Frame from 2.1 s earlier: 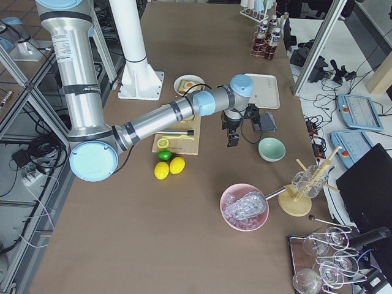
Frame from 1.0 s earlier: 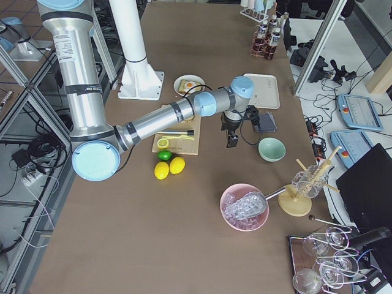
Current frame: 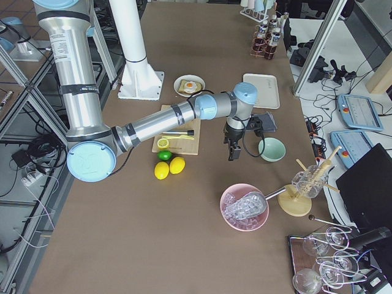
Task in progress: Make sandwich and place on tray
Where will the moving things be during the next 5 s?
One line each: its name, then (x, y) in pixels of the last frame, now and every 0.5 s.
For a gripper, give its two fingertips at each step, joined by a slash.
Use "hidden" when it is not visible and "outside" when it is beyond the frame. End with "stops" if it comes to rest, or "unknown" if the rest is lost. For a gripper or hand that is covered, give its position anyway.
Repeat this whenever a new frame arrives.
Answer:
robot's right gripper: (226, 144)/(230, 159) (224, 158)/(229, 174) (221, 165)/(226, 183) (217, 158)/(222, 177) (209, 145)/(216, 163) (203, 128)/(207, 144) (192, 113)/(193, 127) (187, 106)/(186, 119) (183, 112)/(182, 122) (183, 115)/(182, 123) (182, 119)/(182, 122)

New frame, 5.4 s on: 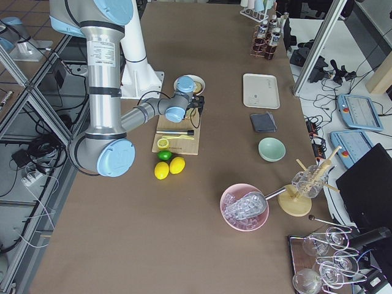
plain bread slice: (183, 113) hidden hidden hidden hidden hidden hidden hidden hidden (189, 83) (189, 83)
robot's left gripper: outside outside outside outside outside outside outside/(211, 1) (209, 13)/(209, 17) (202, 37)/(202, 40) (193, 57)/(192, 61) (192, 67)/(191, 71)
robot's right gripper: (183, 116)/(183, 118) (188, 102)/(188, 103) (191, 86)/(191, 87) (188, 84)/(188, 85) (188, 85)/(188, 85) (189, 85)/(188, 87) (195, 78)/(192, 89) (207, 78)/(204, 91) (216, 92)/(215, 107) (218, 126)/(220, 142) (213, 151)/(217, 169)

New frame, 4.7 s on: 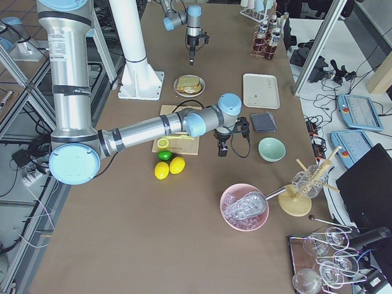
plain bread slice: (189, 83) (189, 83) (189, 83) (194, 80) (202, 76) (211, 72) (233, 75) (254, 78) (257, 80) (258, 82) (259, 84)
white plate with egg toast: (189, 86) (189, 86) (189, 86) (195, 83) (203, 79) (211, 75) (233, 78) (255, 81) (257, 83) (259, 85) (260, 86)
robot's left gripper: (192, 61)/(191, 66) (192, 69)/(191, 74) (193, 74)/(192, 78) (191, 77)/(190, 79) (193, 76)/(193, 76) (208, 67)/(208, 67) (233, 67)/(234, 67) (253, 69)/(253, 70) (259, 72)/(259, 72) stops
robot's right gripper: (217, 139)/(220, 156) (211, 153)/(216, 171) (211, 155)/(215, 173) (210, 156)/(214, 174) (210, 156)/(214, 174) (207, 158)/(211, 176) (207, 160)/(211, 178) (208, 160)/(211, 179) (205, 161)/(208, 180) (202, 162)/(205, 181) (200, 163)/(203, 182)

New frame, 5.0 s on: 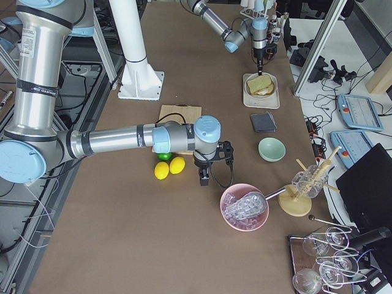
robot's left gripper: (260, 75)/(260, 75) (259, 75)/(259, 76) (260, 74)/(260, 76) (260, 64)/(260, 66) (255, 38)/(254, 42) (245, 12)/(243, 17) outside outside outside stops
robot's right gripper: (200, 163)/(203, 182) (200, 162)/(203, 181) (200, 161)/(203, 180) (203, 160)/(207, 179) (212, 161)/(215, 180) (217, 165)/(221, 184) (214, 171)/(218, 191) (211, 174)/(215, 194) (210, 177)/(214, 197) stops

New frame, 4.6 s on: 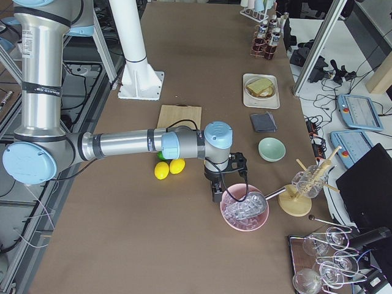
robot's right gripper: (211, 180)/(215, 200) (212, 179)/(216, 199) (212, 178)/(216, 198) (211, 179)/(215, 199) (206, 184)/(209, 205) (205, 186)/(208, 206) (206, 186)/(209, 206) (205, 185)/(207, 206) (205, 182)/(206, 203) (208, 181)/(207, 202) (210, 181)/(210, 201)

